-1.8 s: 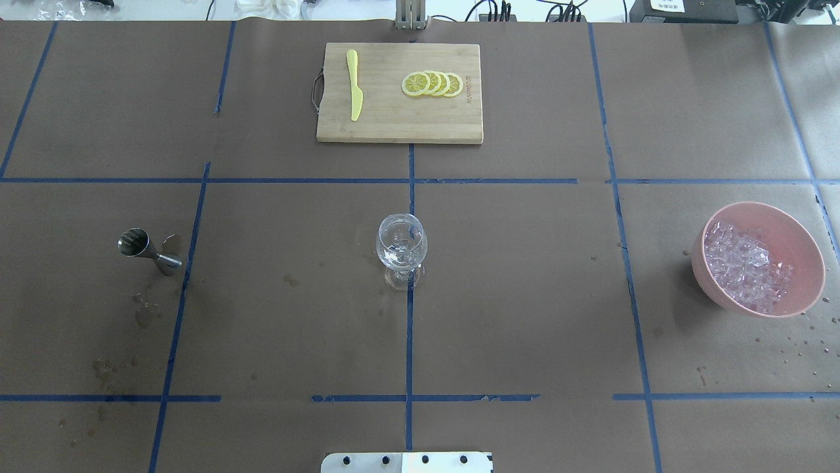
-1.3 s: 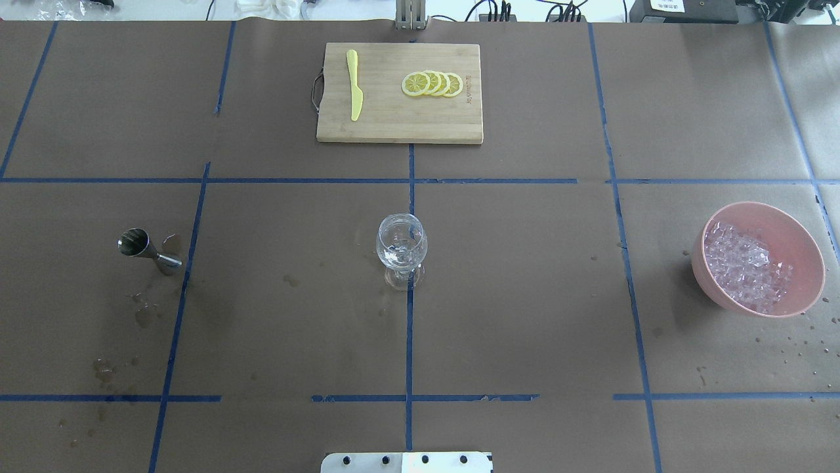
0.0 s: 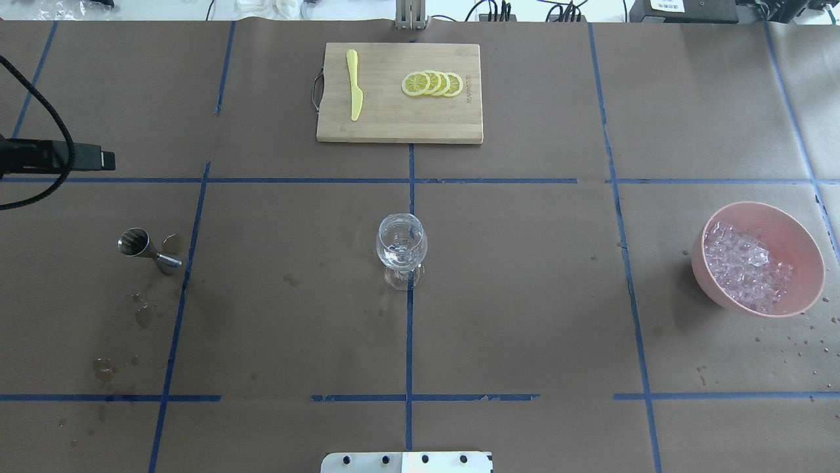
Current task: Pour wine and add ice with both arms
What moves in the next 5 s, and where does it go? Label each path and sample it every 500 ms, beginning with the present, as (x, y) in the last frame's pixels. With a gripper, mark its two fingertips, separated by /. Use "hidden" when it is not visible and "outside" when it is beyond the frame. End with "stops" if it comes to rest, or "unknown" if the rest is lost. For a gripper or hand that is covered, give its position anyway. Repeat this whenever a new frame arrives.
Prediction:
robot's left gripper: (49, 164)/(111, 164) (79, 235)/(143, 232) (94, 270)/(157, 263) (96, 284)/(156, 273) (100, 276)/(157, 266) (129, 273)/(183, 265) (132, 274)/(185, 267) (128, 268)/(179, 259) (132, 255)/(179, 246) (138, 251)/(173, 244) (148, 245)/(163, 242)

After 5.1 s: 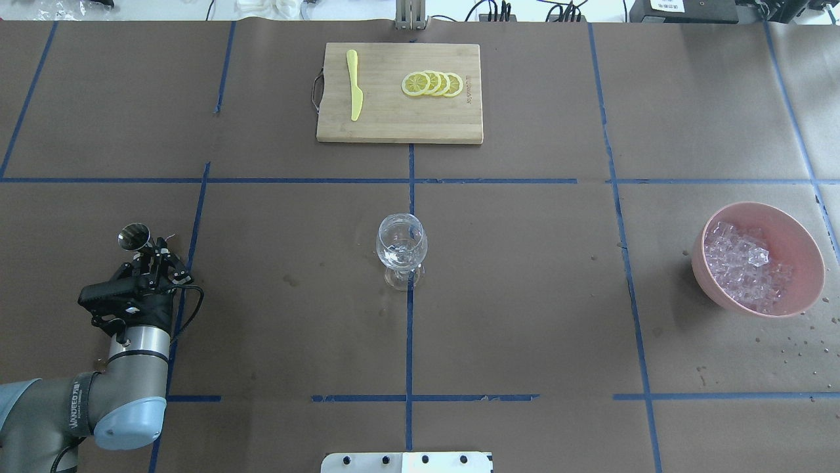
steel jigger: (150, 247) (153, 214) (179, 192) (207, 172) (249, 157) (275, 154) (286, 158) (297, 166) (305, 174) (322, 192) (337, 206)
robot's left gripper: (149, 241)/(161, 239) (154, 207)/(166, 205) (185, 178)/(197, 177) (211, 163)/(224, 163) (257, 152)/(271, 154) (279, 147)/(293, 151) (288, 152)/(302, 156) (300, 160)/(314, 166) (305, 168)/(318, 175) (318, 182)/(330, 190) (329, 190)/(340, 199)
robot's right gripper: outside outside outside outside outside (828, 158)/outside (782, 187)/(839, 190) (769, 217)/(822, 221) (768, 233)/(823, 236) stops

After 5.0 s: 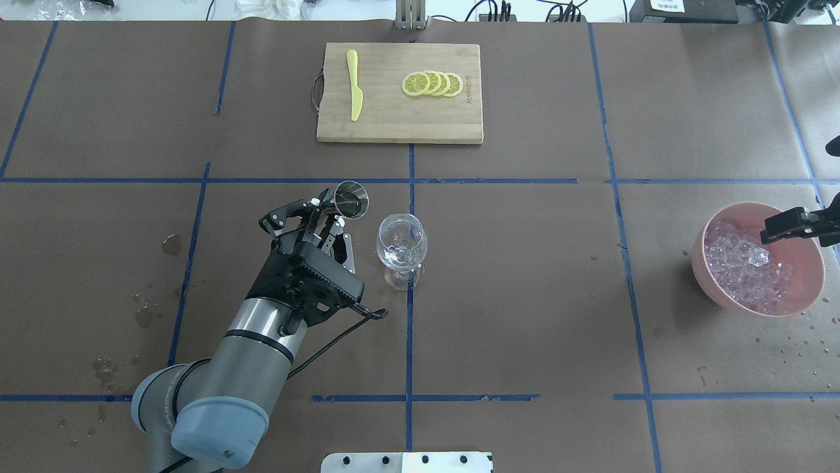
steel jigger: (337, 206) (351, 215) (354, 213) (355, 210) (354, 206) (351, 203) (348, 200) (339, 192) (322, 189) (293, 195) (272, 199)
robot's left gripper: (330, 190)/(340, 199) (342, 197)/(351, 206) (352, 194)/(359, 204) (355, 189)/(360, 199) (354, 184)/(356, 194) (348, 178)/(349, 187) (347, 177)/(348, 187) (338, 168)/(340, 178) (318, 167)/(324, 176) (287, 173)/(293, 182) (251, 179)/(259, 188)
robot's right gripper: (764, 238)/(819, 240) (762, 237)/(816, 239) (757, 236)/(810, 238) (752, 236)/(804, 237) (750, 236)/(801, 237) (749, 236)/(801, 237) (749, 236)/(800, 237) (748, 235)/(800, 236) (745, 233)/(797, 234) (745, 230)/(797, 232) (732, 238)/(781, 241)

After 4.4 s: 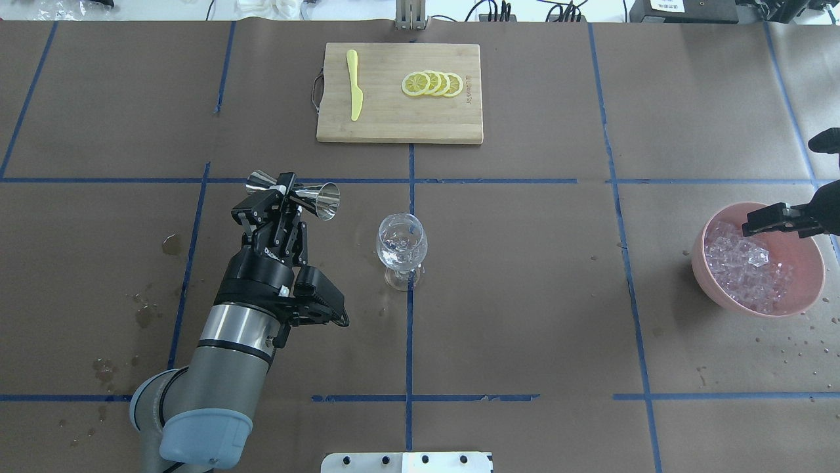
steel jigger: (295, 194) (274, 198) (252, 202) (233, 204) (212, 208) (188, 211) (171, 217) (160, 226) (149, 233) (139, 239) (132, 244)
clear ice cube: (757, 256) (757, 256) (757, 256) (757, 256) (756, 256) (754, 254) (751, 246) (750, 243) stops
robot's left gripper: (290, 173)/(296, 182) (253, 179)/(261, 187) (240, 182)/(248, 190) (229, 184)/(238, 192) (208, 187)/(216, 195) (183, 190)/(192, 198) (161, 195)/(173, 203) (162, 209)/(176, 217) (158, 224)/(171, 230) (146, 231)/(158, 235) (138, 233)/(150, 236)
robot's right gripper: (745, 230)/(797, 232) (733, 237)/(782, 239) (734, 251)/(782, 255) (740, 257)/(781, 260) (751, 259)/(762, 260) (751, 253)/(763, 254) (750, 245)/(762, 246) (749, 242)/(760, 243) (749, 239)/(761, 240) stops

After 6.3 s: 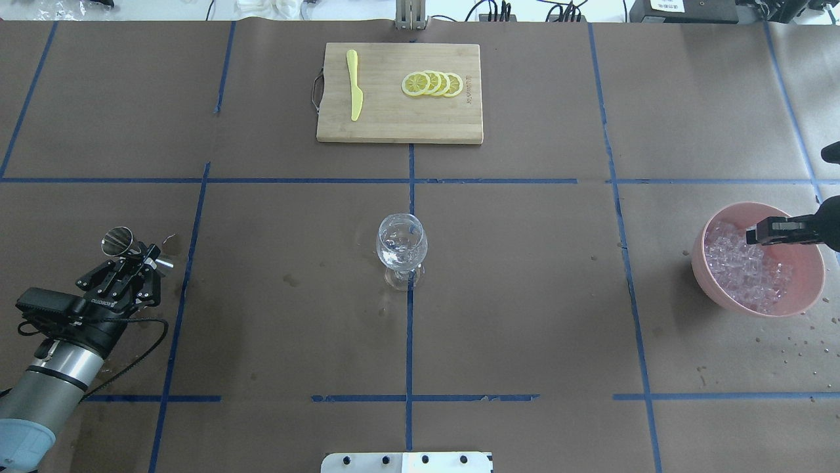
steel jigger: (135, 251) (138, 252) (141, 255) (145, 259) stops
clear ice cube: (749, 238) (749, 238) (746, 229) (747, 202) (736, 169) (692, 139) (626, 120) (574, 117) (527, 121) (464, 143) (405, 188)
robot's left gripper: (146, 245)/(156, 246) (147, 246)/(157, 247) (149, 248)/(160, 250) (152, 249)/(163, 251) (146, 250)/(170, 255) (134, 256)/(178, 266) (132, 262)/(177, 276) (115, 279)/(160, 296) (112, 310)/(156, 327) (117, 334)/(167, 346) (102, 318)/(157, 325)
robot's right gripper: (749, 237)/(760, 238) (749, 237)/(760, 238) (744, 232)/(755, 232) (751, 201)/(762, 202) (738, 172)/(748, 172) (692, 139)/(702, 140) (618, 123)/(629, 125) (572, 116)/(584, 118) (525, 122)/(538, 124) (463, 141)/(476, 142) (402, 192)/(416, 193)

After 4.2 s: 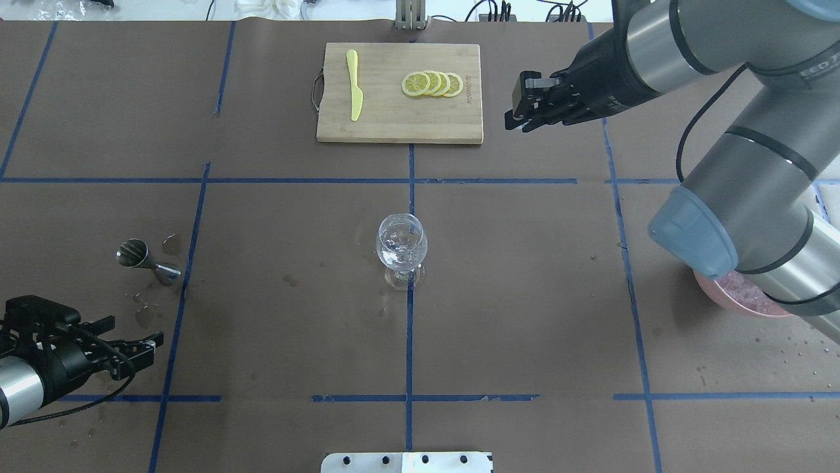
clear ice cube: (511, 121) (442, 156) (388, 202) (386, 214) (386, 227) (400, 244) stops
robot's left gripper: (116, 321)/(162, 336) (110, 333)/(162, 345) (98, 307)/(154, 313) (63, 231)/(124, 240) (44, 201)/(108, 213) outside/(50, 165) outside outside outside outside outside
robot's right gripper: (508, 123)/(521, 125) (437, 160)/(450, 161) (390, 201)/(403, 201) (386, 219)/(401, 219) (392, 223)/(407, 223) (378, 216)/(425, 215) (431, 175)/(490, 176) (558, 140)/(616, 131) (688, 133)/(743, 116) (801, 146)/outside outside

